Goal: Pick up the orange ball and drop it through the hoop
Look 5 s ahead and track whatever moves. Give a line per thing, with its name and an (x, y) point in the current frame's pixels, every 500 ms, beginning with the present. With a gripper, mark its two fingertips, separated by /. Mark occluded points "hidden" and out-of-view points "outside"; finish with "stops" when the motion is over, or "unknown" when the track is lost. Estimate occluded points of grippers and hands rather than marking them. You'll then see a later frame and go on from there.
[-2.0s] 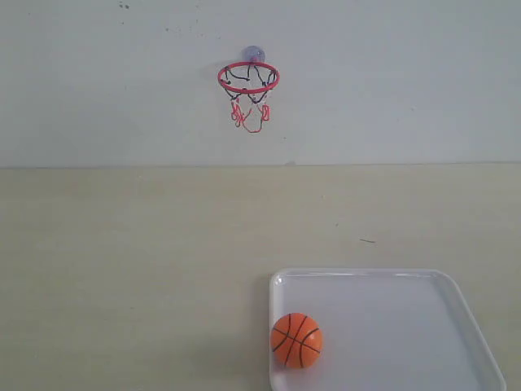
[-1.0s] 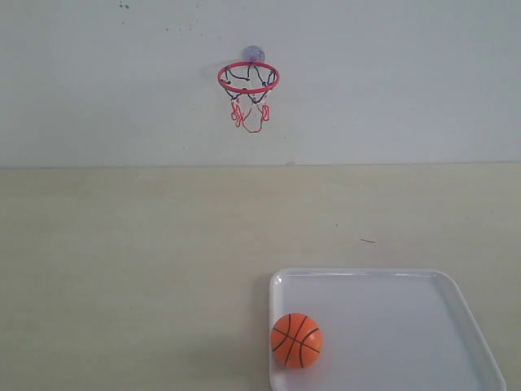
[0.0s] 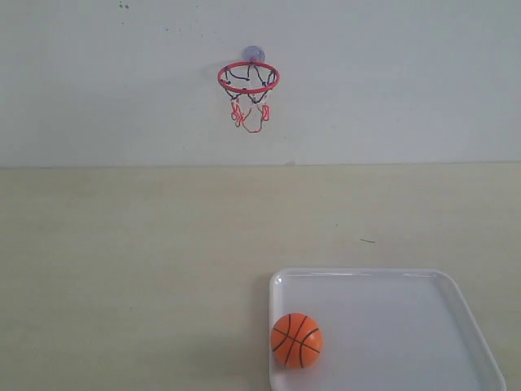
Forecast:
robot's right gripper: outside outside outside outside outside (518, 164)/(518, 164) (386, 262)/(386, 262) (323, 299)/(367, 272) (273, 324)/(319, 297) (280, 344)/(326, 317) (268, 345)/(315, 319)

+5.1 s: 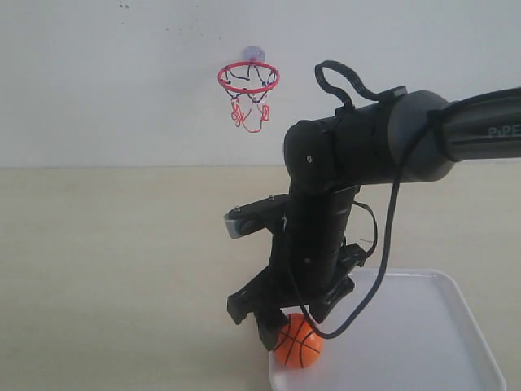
small orange basketball: (296, 340) (296, 346) (300, 314) (304, 283) (316, 236) (353, 139) (354, 91) (322, 60) (290, 36) (265, 39) (249, 43)
robot's right gripper: (267, 344)/(314, 318) (268, 352)/(315, 327) (275, 353)/(313, 332) (277, 348)/(315, 326) (295, 241)/(334, 220) (332, 136)/(371, 122) (346, 99)/(384, 100) (349, 62)/(386, 63) (292, 38)/(316, 46) (256, 40)/(276, 42) (236, 47)/(260, 48)

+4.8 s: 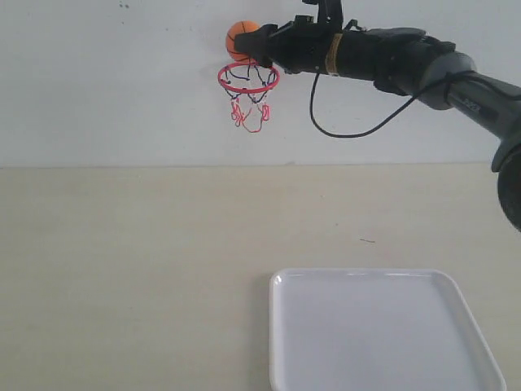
small orange basketball: (246, 42) (252, 43) (248, 42) (248, 42) (234, 111) (176, 154) (117, 166) (61, 172) (19, 177) (5, 176) (12, 174)
robot's right gripper: (237, 42)/(260, 44) (246, 43)/(271, 45) (235, 43)/(262, 44) (236, 43)/(263, 44) (232, 38)/(281, 45) (253, 44)/(296, 49) (338, 58)/(358, 73) (343, 63)/(343, 63) (395, 158)/(395, 158) (391, 310)/(391, 310) (425, 225)/(425, 225)

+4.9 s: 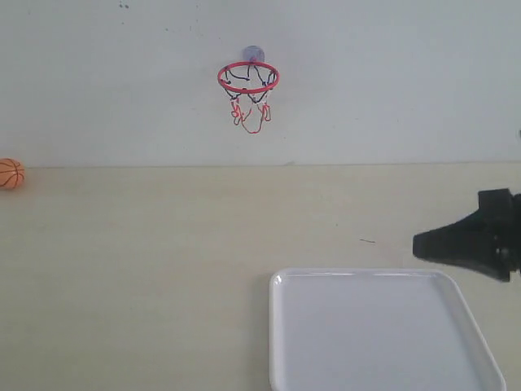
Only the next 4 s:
small orange basketball: (8, 174) (28, 174) (40, 175) (38, 176) (37, 178) (27, 180) (28, 180) (32, 179) (35, 178)
robot's right gripper: (411, 257)/(411, 257) (458, 130)/(458, 130) outside outside outside outside stops

